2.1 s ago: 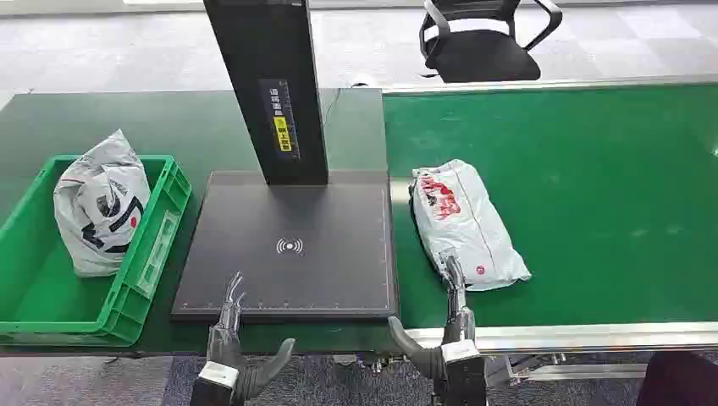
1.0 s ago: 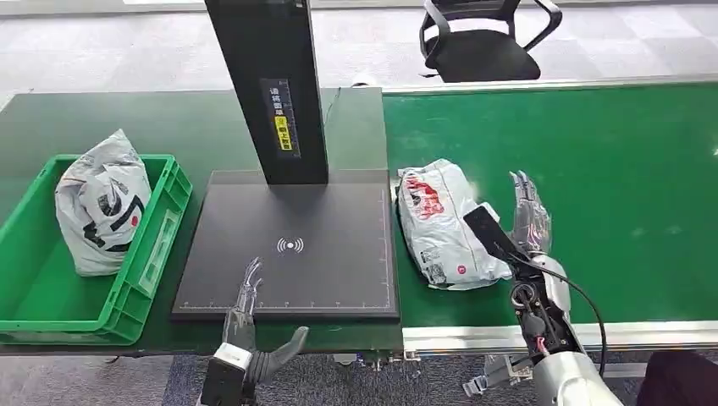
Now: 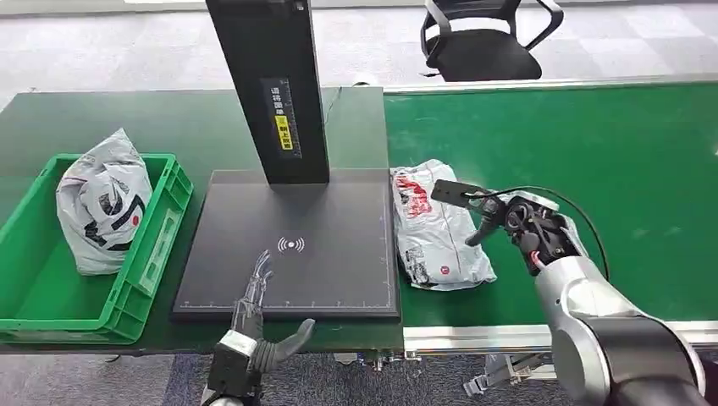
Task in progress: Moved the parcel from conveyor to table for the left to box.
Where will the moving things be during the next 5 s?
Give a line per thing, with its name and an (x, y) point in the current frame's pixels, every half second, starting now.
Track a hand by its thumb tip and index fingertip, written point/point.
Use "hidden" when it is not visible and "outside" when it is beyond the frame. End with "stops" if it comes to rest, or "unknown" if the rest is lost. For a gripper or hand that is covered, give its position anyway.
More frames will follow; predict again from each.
white parcel with red print: (439, 227) (436, 228) (433, 229) (432, 233) (432, 241) (433, 248) (432, 251) (429, 251) (427, 251) stops
right robot hand: (469, 242)/(494, 203) (444, 258)/(462, 216) (421, 278)/(433, 230) (406, 288)/(420, 238) (405, 286)/(415, 236) (404, 284)/(409, 234) (404, 281)/(407, 234) (404, 277)/(408, 236) (405, 274)/(408, 237) (404, 269)/(407, 237) (402, 264)/(404, 235)

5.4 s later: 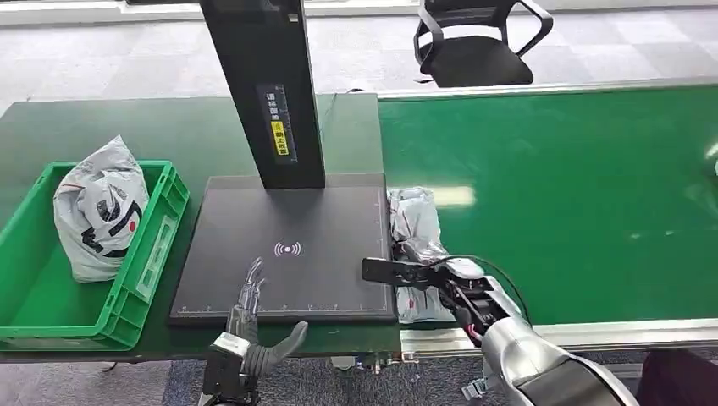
white parcel with red print: (421, 256) (427, 249) (427, 249) (426, 248) (425, 247) (424, 247) (426, 252) (439, 230) (436, 179) (419, 121) (323, 199)
large flat white parcel with red logo: hidden hidden (715, 170) (712, 176) (710, 181) (708, 186) (705, 193) (703, 199) (701, 204) (699, 209) (698, 213)
right robot hand: (401, 260)/(402, 233) (435, 137)/(451, 94) (433, 135)/(449, 92) (423, 174)/(437, 135) (413, 214)/(425, 179) (403, 253)/(413, 222) (404, 255)/(414, 228) (415, 234)/(429, 207) (419, 188)/(438, 160) (415, 136)/(434, 108) (326, 195)/(347, 167)

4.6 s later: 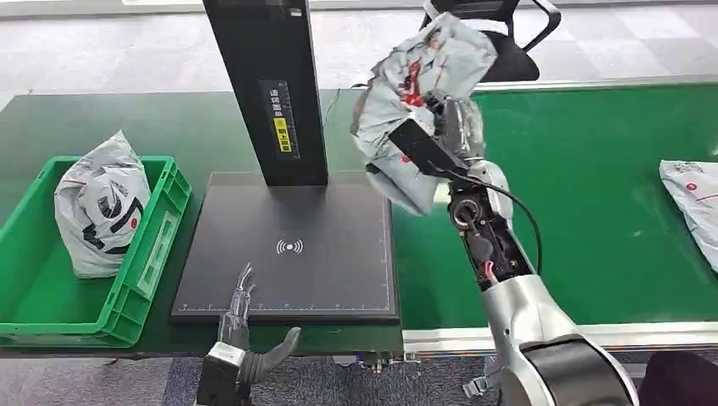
white parcel with red print: (415, 110) (324, 205) (327, 234) (330, 238) (330, 238) (343, 224) (342, 220) (243, 189) (119, 152) (15, 133) (21, 160)
large flat white parcel with red logo: (699, 210) (697, 215) (695, 222) (693, 226) (690, 228) (689, 231) (684, 231) (681, 231) (678, 231) (672, 231) (666, 231)
left robot hand: (296, 329)/(249, 265) (294, 327)/(247, 265) (285, 323)/(234, 262) (274, 306)/(213, 245) (326, 303)/(300, 233) (348, 280)/(349, 230) (336, 271)/(338, 239) (231, 250)/(222, 227) (103, 227)/(81, 209) outside outside
right robot hand: (414, 126)/(433, 98) (326, 198)/(344, 166) (332, 220)/(350, 170) (370, 266)/(418, 196) (381, 274)/(436, 198) (390, 275)/(449, 196) (383, 278)/(441, 197) (388, 288)/(448, 208) (395, 299)/(457, 220) (403, 314)/(466, 235) (407, 317)/(473, 237)

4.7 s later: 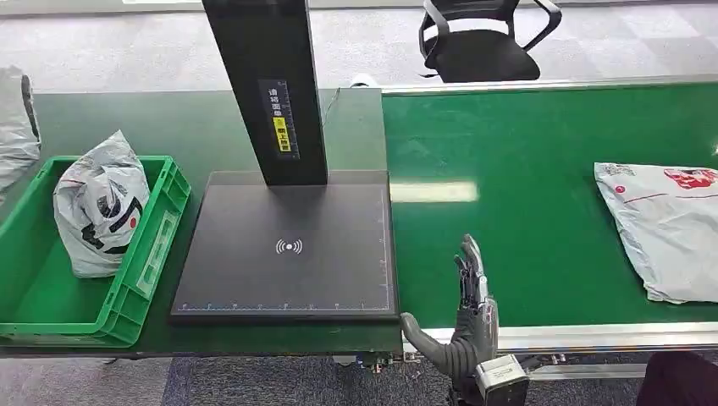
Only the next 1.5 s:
white parcel with red print: (6, 144) (31, 172) (45, 186) (47, 206)
large flat white parcel with red logo: (670, 231) (664, 231) (659, 231) (652, 232)
left robot hand: outside (31, 202)/(2, 186) (45, 218)/(2, 192) (64, 257)/(0, 254)
right robot hand: (404, 315)/(468, 237) (409, 318)/(476, 238) (410, 319)/(477, 239) (414, 321)/(482, 242)

